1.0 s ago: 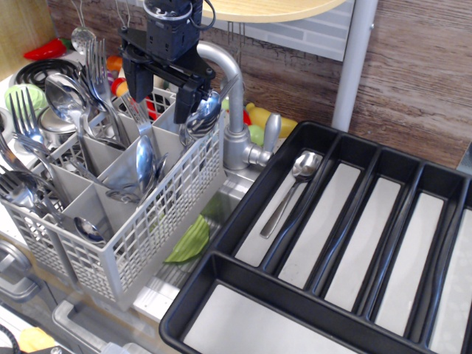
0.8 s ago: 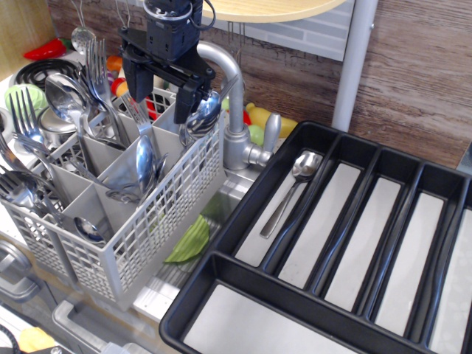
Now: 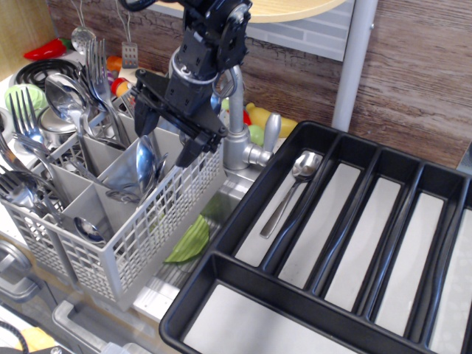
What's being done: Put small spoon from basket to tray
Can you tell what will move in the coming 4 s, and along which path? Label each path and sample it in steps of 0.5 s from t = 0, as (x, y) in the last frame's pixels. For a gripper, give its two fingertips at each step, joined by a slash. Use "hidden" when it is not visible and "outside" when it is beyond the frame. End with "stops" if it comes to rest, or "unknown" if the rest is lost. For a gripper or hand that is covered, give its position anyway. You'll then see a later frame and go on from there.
small silver spoon: (146, 188) (146, 189) (146, 192) (170, 141) (215, 108) (239, 146) (263, 185) (260, 178) (257, 159)
black robot gripper: (140, 136)/(179, 166) (140, 153)/(162, 173) (139, 170)/(149, 175) (162, 119)/(174, 126) (202, 83)/(220, 91) (226, 126)/(241, 132) (249, 170)/(262, 173) (247, 159)/(261, 163) (248, 141)/(262, 145)

